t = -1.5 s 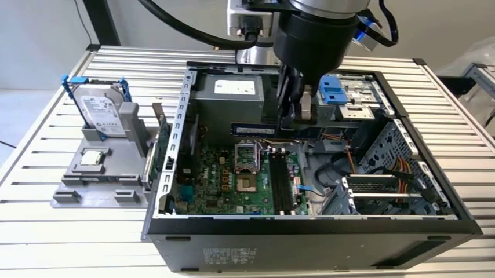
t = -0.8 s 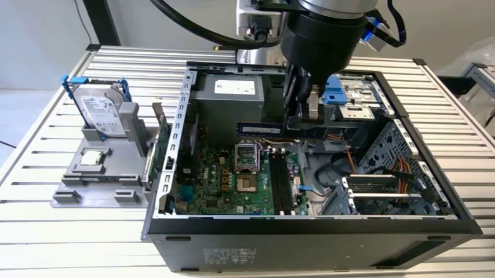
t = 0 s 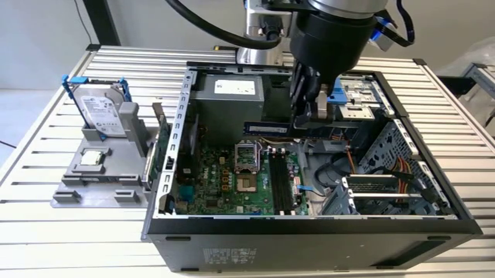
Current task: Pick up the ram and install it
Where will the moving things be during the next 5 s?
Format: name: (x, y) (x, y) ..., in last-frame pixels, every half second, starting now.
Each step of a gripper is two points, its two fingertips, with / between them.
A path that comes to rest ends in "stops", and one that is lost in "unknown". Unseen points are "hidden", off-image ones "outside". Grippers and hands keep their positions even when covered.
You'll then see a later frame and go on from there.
blue RAM stick: (288, 130) (290, 129) (291, 127) (293, 125) (294, 123) (297, 121) (300, 119) (302, 117) (303, 115) stops
gripper: (294, 133)/(294, 133) (298, 133)/(298, 133) (300, 132)/(300, 132) (300, 129)/(300, 129) (299, 126)/(299, 126) (302, 123)/(302, 123) (305, 121)/(305, 121) (308, 119)/(308, 119) stops

